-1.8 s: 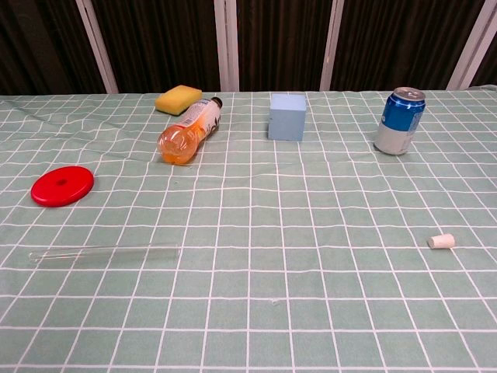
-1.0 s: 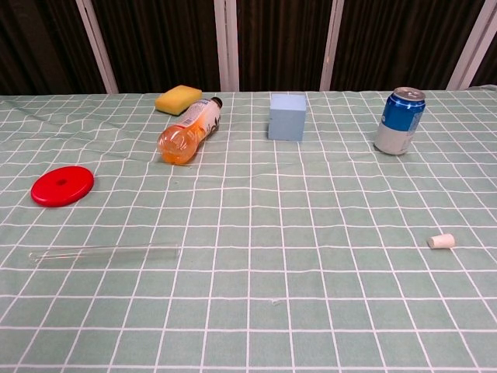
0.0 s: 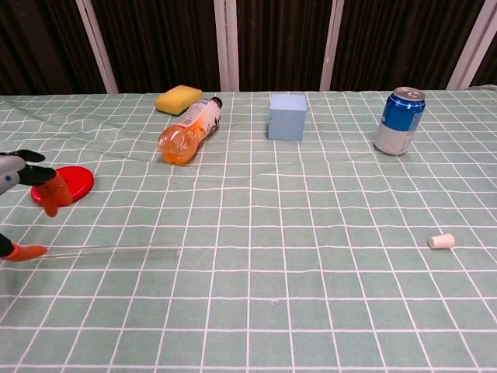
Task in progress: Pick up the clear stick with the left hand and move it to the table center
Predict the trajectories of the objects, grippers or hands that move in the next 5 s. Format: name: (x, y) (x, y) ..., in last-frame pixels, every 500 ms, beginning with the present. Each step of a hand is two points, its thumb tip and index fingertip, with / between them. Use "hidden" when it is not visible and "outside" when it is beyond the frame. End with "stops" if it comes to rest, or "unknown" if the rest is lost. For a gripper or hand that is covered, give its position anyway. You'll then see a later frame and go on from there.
clear glass test tube: (105, 253) (105, 253) (105, 253) (105, 253) (105, 251) (110, 227) (119, 172) (129, 121) (127, 89) (127, 79) (132, 82)
left robot hand: (45, 249)/(52, 214) (80, 264)/(82, 239) (84, 265)/(83, 246) (88, 265)/(84, 250) (90, 263)/(82, 253) (94, 238)/(87, 233) (101, 182)/(97, 176) (110, 132)/(109, 125) (108, 101)/(108, 95) (108, 90)/(108, 85) (112, 93)/(112, 88)
right robot hand: outside outside outside outside outside outside outside outside (457, 239)/(442, 206) (455, 246)/(441, 217) (447, 249)/(440, 227)

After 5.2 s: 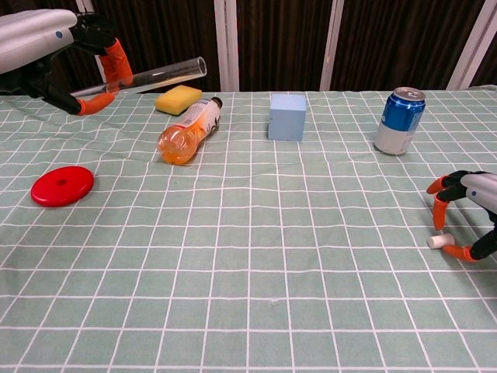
clear glass test tube: (133, 85) (133, 85) (139, 85) (184, 87) (222, 103) (235, 109) (246, 117) (256, 120) (261, 120) (266, 122) (269, 122)
small white stopper: (441, 242) (440, 240) (443, 231) (451, 153) (423, 75) (369, 44) (349, 61) (342, 68) (335, 73) stops
left robot hand: (113, 96)/(113, 91) (113, 96)/(113, 91) (118, 97)/(118, 93) (163, 105)/(161, 101) (202, 119)/(199, 115) (219, 124)/(214, 120) (231, 131)/(225, 129) (244, 135)/(237, 134) (248, 135)/(241, 134) (253, 138)/(245, 136) (258, 137)/(249, 136)
right robot hand: (443, 248)/(439, 228) (443, 247)/(441, 231) (445, 237)/(444, 223) (453, 161)/(454, 145) (426, 83)/(426, 66) (374, 53)/(371, 33) (354, 69)/(351, 51) (347, 77)/(345, 58) (340, 81)/(338, 62) stops

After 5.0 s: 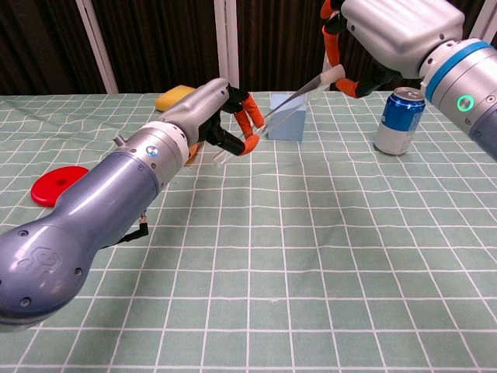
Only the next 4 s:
clear glass test tube: (269, 122) (270, 124) (271, 127) (271, 127) (270, 126) (256, 140) (232, 183) (221, 212) (221, 212)
small white stopper: (332, 75) (329, 77) (327, 81) (328, 82) (329, 83) (317, 106) (298, 169) (286, 207) (286, 207)
left robot hand: (258, 137)/(249, 136) (259, 139)/(250, 138) (261, 141)/(252, 141) (262, 142)/(253, 141) (261, 140)/(252, 140) (245, 154)/(238, 153) (223, 192)/(216, 189) (208, 210)/(205, 193) (201, 186)/(217, 124)
right robot hand: (337, 83)/(335, 64) (334, 85)/(332, 67) (332, 88)/(328, 71) (334, 89)/(324, 65) (341, 86)/(313, 30) (362, 81)/(334, 11) (381, 68)/(363, 0) (395, 63)/(382, 0) (416, 54)/(412, 0)

